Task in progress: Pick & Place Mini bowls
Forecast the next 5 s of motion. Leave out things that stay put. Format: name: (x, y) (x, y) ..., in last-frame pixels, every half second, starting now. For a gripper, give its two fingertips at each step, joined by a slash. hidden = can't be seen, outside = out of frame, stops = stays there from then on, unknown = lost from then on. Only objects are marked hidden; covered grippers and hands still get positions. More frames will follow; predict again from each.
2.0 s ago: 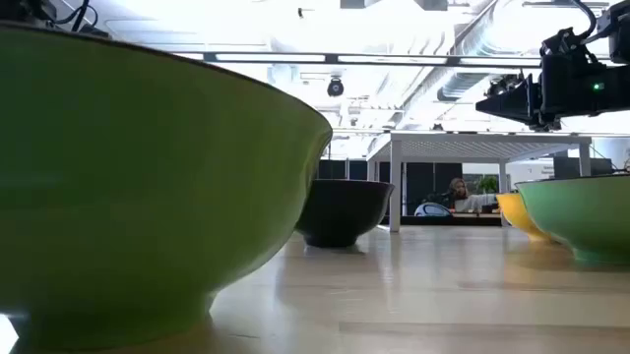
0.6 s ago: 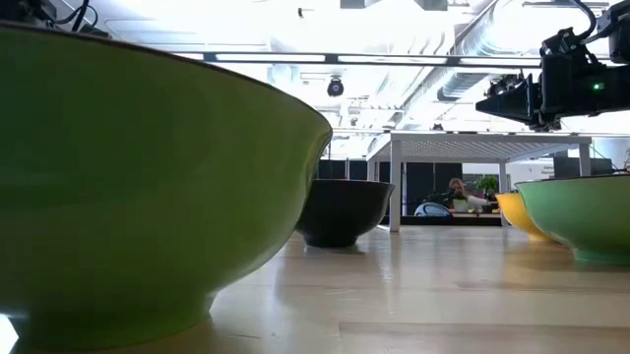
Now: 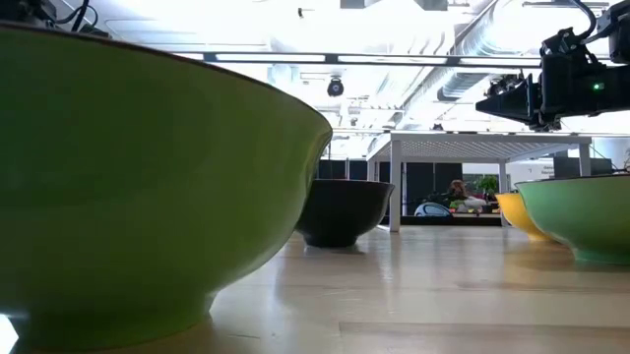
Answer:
mint green bowl: (610, 218) (610, 218) (610, 218) (610, 218) (610, 218) (610, 218) (610, 218) (587, 154) (551, 77) (426, 53) (400, 105)
robot's left gripper: (173, 93)/(173, 93) (173, 71)/(173, 71) (173, 83)/(173, 83) (174, 90)/(174, 90) (172, 102)/(172, 102) stops
robot's right gripper: (476, 108)/(476, 108) (476, 108)/(476, 108) (480, 64)/(480, 64) (469, 18)/(469, 18) (480, 51)/(481, 58) (553, 117)/(542, 139) (559, 190)/(542, 202) (564, 220)/(561, 221) (521, 98)/(521, 100) (414, 46)/(415, 47) (415, 120)/(416, 121)

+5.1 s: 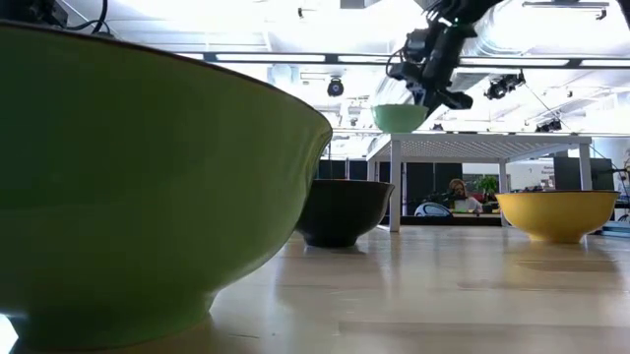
mint green bowl: (400, 119) (403, 133) stops
robot's left gripper: (172, 104)/(172, 104) (172, 104)/(172, 104) (172, 104)/(172, 104) (172, 104)/(172, 104) (172, 102)/(172, 102) (173, 112)/(173, 112) (182, 110)/(182, 110) (183, 108)/(183, 108) (184, 105)/(184, 105) (185, 105)/(185, 105) (203, 111)/(203, 111)
robot's right gripper: (415, 125)/(416, 125) (420, 140)/(420, 140) (416, 139)/(419, 141) (418, 123)/(424, 126) (412, 85)/(412, 85) (422, 41)/(422, 41) (422, 32)/(422, 32) (423, 20)/(423, 20) (421, 37)/(421, 37) (429, 34)/(429, 34) (486, 87)/(491, 96)

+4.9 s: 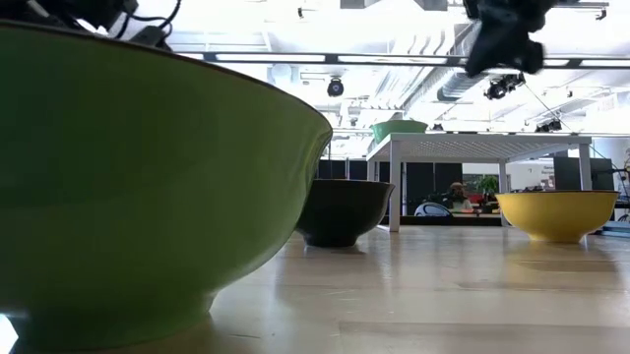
yellow bowl: (557, 216) (557, 216) (557, 216) (533, 216) (510, 216) (503, 215) (518, 215) (533, 215) stops
robot's left gripper: (200, 107)/(200, 107) (208, 127)/(208, 127) (207, 127)/(207, 127) (208, 127)/(208, 127) (212, 123)/(212, 123) stops
robot's right gripper: (467, 74)/(470, 80) (529, 138)/(557, 150) (591, 186)/outside (566, 208)/(606, 210) (547, 210)/(568, 211) (539, 208)/(540, 208) (551, 200)/(558, 201) (536, 167)/(552, 173) (541, 139)/(540, 152) (529, 165)/(533, 170) (527, 194)/(524, 192)

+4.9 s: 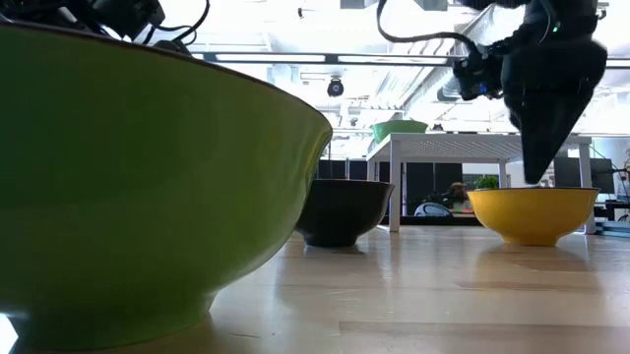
yellow bowl: (533, 215) (533, 215) (525, 193) (455, 67) (451, 74) (468, 119) (470, 128) (471, 134) stops
robot's left gripper: (213, 120)/(213, 120) (213, 120)/(213, 120) (213, 120)/(213, 120) (213, 121)/(213, 120) (213, 121)/(213, 121) (213, 121)/(213, 121) (213, 121)/(213, 121) (213, 122)/(213, 122) (213, 122)/(213, 122) (201, 114)/(201, 114) (164, 119)/(164, 119)
robot's right gripper: (532, 185)/(532, 185) (528, 235)/(523, 226) (516, 206)/(516, 206) (436, 29)/(436, 32) (447, 53)/(447, 53) (465, 123)/(465, 123) (468, 142)/(468, 141) (469, 143)/(469, 142) (467, 124)/(470, 123) (427, 66)/(430, 71) (413, 55)/(414, 56)

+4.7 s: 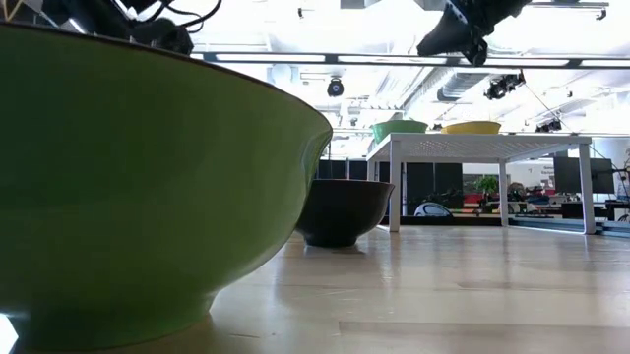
dark blue bowl: hidden hidden hidden hidden hidden hidden hidden (280, 116) (294, 98) (304, 86) (323, 95)
robot's left gripper: (191, 107)/(191, 107) (156, 130)/(156, 130) (137, 164)/(146, 160) (129, 183)/(139, 180) (136, 189)/(137, 188) (160, 141)/(160, 141) (216, 116)/(216, 116) (261, 115)/(261, 115) (277, 105)/(277, 105) (291, 95)/(291, 95) (284, 92)/(293, 76)
robot's right gripper: (416, 51)/(417, 54) (411, 50)/(412, 52) (411, 46)/(412, 49) (412, 42)/(413, 46) (412, 40)/(413, 44) (413, 38)/(413, 41) (378, 46)/(378, 53) (341, 73)/(335, 72) (331, 91)/(322, 88) (324, 89)/(322, 88) (332, 99)/(332, 99)

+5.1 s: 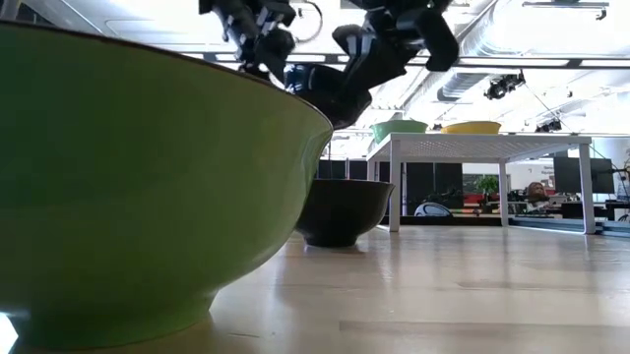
dark blue bowl: (327, 96) (381, 78) (435, 59) (455, 87) (456, 101) (458, 116) stops
robot's left gripper: (278, 87)/(287, 73) (266, 60)/(267, 59) (254, 74)/(254, 74) (253, 77)/(253, 77) (254, 80)/(254, 80) (254, 80)/(254, 80) (253, 80)/(253, 80) (254, 79)/(254, 79) (254, 79)/(254, 79) (257, 74)/(257, 74) (258, 74)/(258, 74)
robot's right gripper: (336, 98)/(336, 98) (361, 74)/(360, 74) (442, 52)/(441, 52) (461, 111)/(461, 111) (454, 121)/(454, 121) (454, 121)/(454, 121) (453, 119)/(453, 120) (440, 97)/(441, 101) (452, 93)/(453, 93) (457, 128)/(457, 128) (456, 122)/(456, 122)

